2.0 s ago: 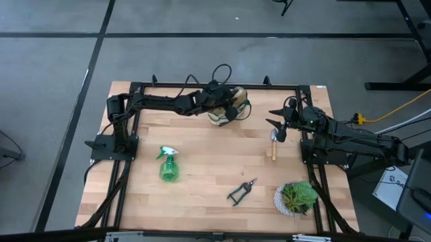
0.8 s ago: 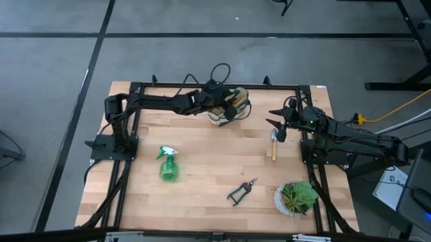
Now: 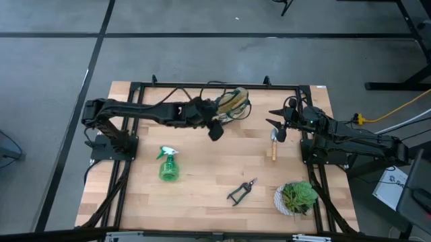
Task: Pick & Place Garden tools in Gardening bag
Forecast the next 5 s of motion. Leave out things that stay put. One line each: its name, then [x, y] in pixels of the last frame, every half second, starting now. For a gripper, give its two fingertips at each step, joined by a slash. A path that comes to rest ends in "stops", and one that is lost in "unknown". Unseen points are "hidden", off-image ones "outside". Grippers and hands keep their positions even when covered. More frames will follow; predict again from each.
green spray bottle: [168, 165] [168, 165] [168, 165] [168, 165] [170, 167] [169, 166] [168, 167] [167, 170] [162, 171] [174, 164] [190, 152]
robot's left gripper: [218, 115]/[222, 121] [201, 147]/[206, 151] [177, 156]/[184, 157] [166, 154]/[173, 155] [168, 164]/[176, 164] [167, 162]/[174, 164] [164, 158]/[173, 160] [163, 167]/[173, 169] [162, 167]/[168, 169] [176, 158]/[181, 161] [198, 144]/[202, 147]

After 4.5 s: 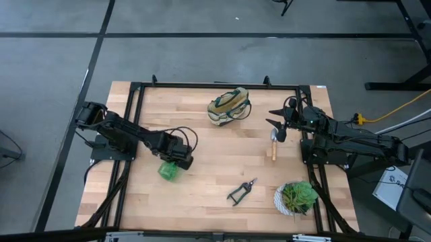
green spray bottle: [172, 165] [189, 152] [206, 140] [218, 127] [223, 116] [230, 104] [232, 94] [232, 93] [234, 98] [233, 101] [233, 103]
robot's left gripper: [174, 159]/[180, 162] [197, 144]/[201, 148] [214, 132]/[217, 138] [226, 126]/[228, 133] [229, 113]/[230, 120] [238, 98]/[239, 105] [239, 87]/[242, 93] [239, 87]/[241, 94] [240, 93]/[242, 99] [238, 97]/[240, 104] [236, 99]/[239, 106]

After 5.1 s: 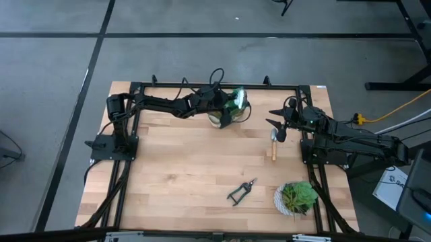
robot's left gripper: [236, 99]/[239, 106] [235, 96]/[239, 105] [236, 94]/[241, 104] [238, 99]/[242, 109] [234, 100]/[238, 108] [225, 103]/[227, 106] [223, 103]/[223, 104] [226, 107]/[226, 108] [230, 105]/[231, 106] [238, 111]/[238, 112] [231, 106]/[231, 107]

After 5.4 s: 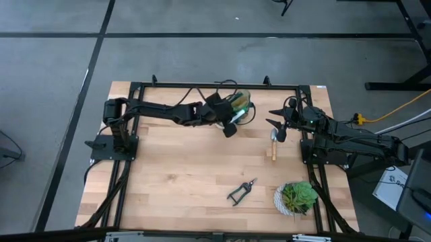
robot's left gripper: [236, 113]/[237, 114] [240, 112]/[240, 113] [243, 128]/[243, 135] [240, 151]/[239, 160] [238, 163]/[236, 173] [241, 164]/[239, 174] [241, 164]/[239, 174] [238, 164]/[238, 173] [237, 166]/[238, 175] [242, 181]/[242, 189] [239, 185]/[239, 193]

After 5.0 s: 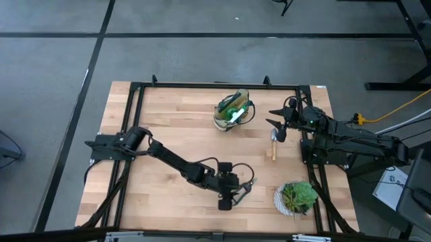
green-handled pruning shears: [242, 192] [242, 192] [242, 192] [240, 191] [241, 182] [241, 179] [234, 174] [217, 165] [201, 162] [196, 149] [198, 135]
robot's left gripper: [239, 185]/[239, 193] [237, 184]/[237, 192] [237, 184]/[238, 192] [233, 178]/[234, 186] [232, 178]/[233, 180] [232, 175]/[232, 176] [226, 170]/[226, 171] [211, 161]/[211, 162] [196, 159]/[197, 160] [188, 148]/[189, 149] [192, 134]/[193, 135]

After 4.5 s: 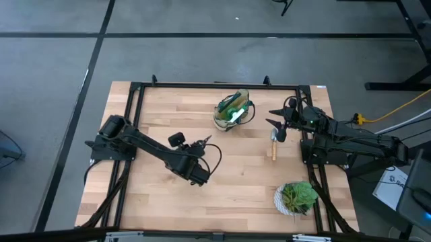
green-handled pruning shears: [196, 149] [198, 135] [200, 120] [205, 114] [212, 114] [219, 117] [226, 124] [228, 121] [230, 106] [233, 100] [236, 99]
robot's left gripper: [188, 148]/[189, 149] [192, 134]/[193, 135] [192, 123]/[193, 123] [196, 115]/[196, 116] [203, 116]/[204, 117] [215, 111]/[216, 112] [222, 117]/[223, 118] [223, 128]/[223, 130] [223, 109]/[224, 110] [226, 104]/[227, 105] [227, 102]/[227, 103]

